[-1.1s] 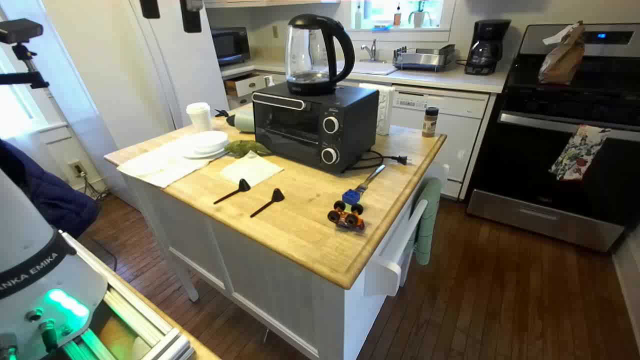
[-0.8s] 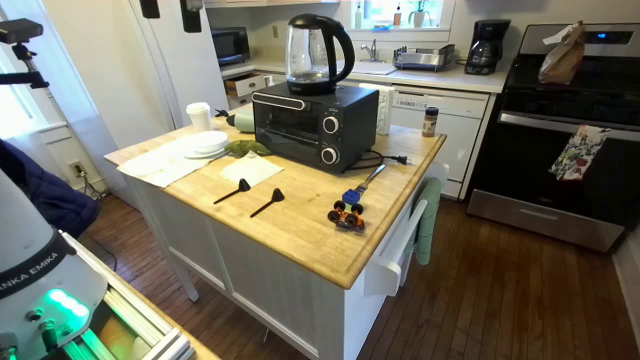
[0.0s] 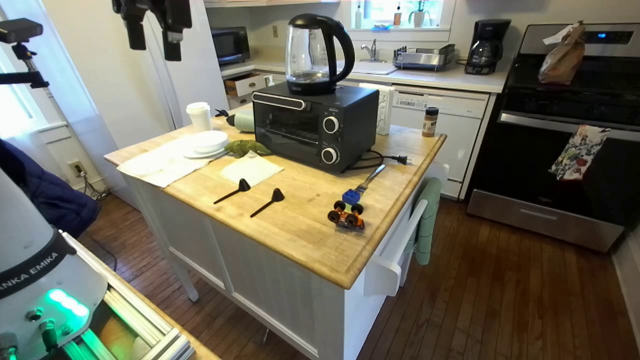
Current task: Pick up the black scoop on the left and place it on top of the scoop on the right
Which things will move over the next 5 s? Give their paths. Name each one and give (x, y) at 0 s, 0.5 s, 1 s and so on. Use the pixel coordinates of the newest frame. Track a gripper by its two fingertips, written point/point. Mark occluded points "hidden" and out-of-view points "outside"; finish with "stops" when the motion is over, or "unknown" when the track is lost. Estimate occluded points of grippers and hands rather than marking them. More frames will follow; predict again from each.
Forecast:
gripper: (173, 58)/(142, 48) (178, 107)/(153, 96) (185, 125)/(163, 113) (190, 128)/(170, 116) (229, 143)/(213, 129) (228, 169)/(213, 155) (228, 176)/(213, 162) (229, 182)/(214, 169) (229, 195)/(215, 181) (230, 201)/(220, 191) (231, 195)/(228, 193)

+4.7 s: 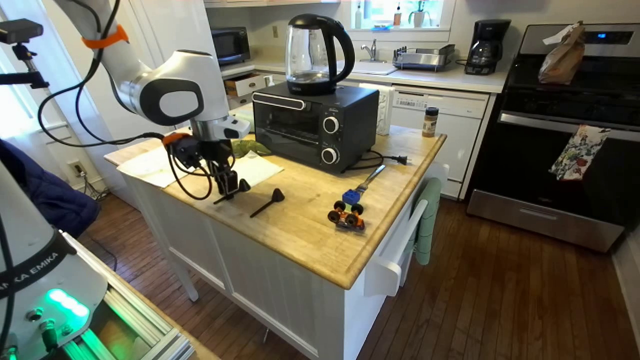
black scoop: (234, 192) (233, 191) (242, 186) (252, 177) (254, 182) (261, 185) (267, 188) (264, 197) (263, 203) stops
gripper: (231, 198)/(225, 192) (230, 195)/(229, 193) (238, 191)/(236, 190) (249, 181)/(248, 180) (251, 186)/(249, 185) (253, 194)/(251, 193) (264, 192)/(262, 191) (262, 199)/(260, 198) (262, 207)/(260, 205) (268, 210)/(255, 203) (275, 207)/(253, 194)

